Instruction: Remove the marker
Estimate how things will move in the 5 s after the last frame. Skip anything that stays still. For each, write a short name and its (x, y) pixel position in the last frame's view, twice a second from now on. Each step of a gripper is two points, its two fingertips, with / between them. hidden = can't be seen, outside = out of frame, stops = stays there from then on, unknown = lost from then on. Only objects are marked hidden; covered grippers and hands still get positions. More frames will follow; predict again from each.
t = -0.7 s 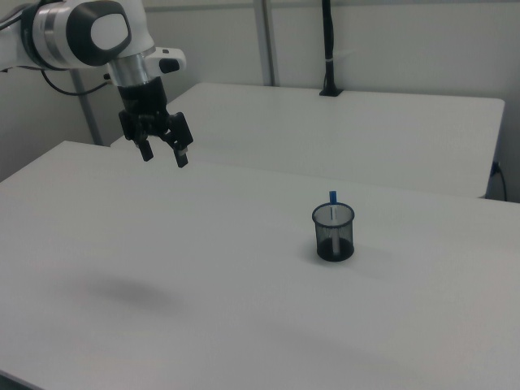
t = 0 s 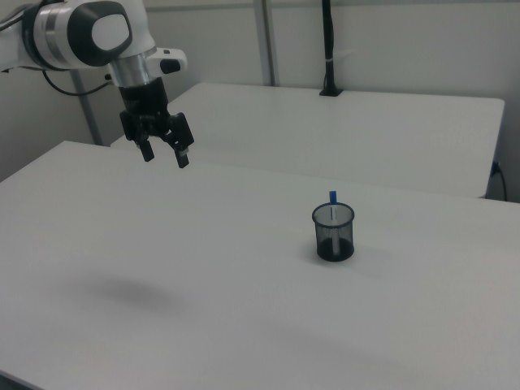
blue and white marker: (335, 223) (335, 223) (335, 223) (335, 223) (335, 223) (335, 223) (335, 221) (341, 189) (291, 193) (253, 209) (229, 232)
gripper: (184, 165)/(153, 160) (212, 159)/(178, 155) (280, 168)/(245, 166) (331, 185)/(297, 183) (349, 194)/(321, 192) (342, 197)/(334, 196) (341, 195)/(335, 195) (347, 160)/(341, 160) (312, 159)/(306, 158) (250, 183)/(244, 182) (239, 213)/(233, 211)

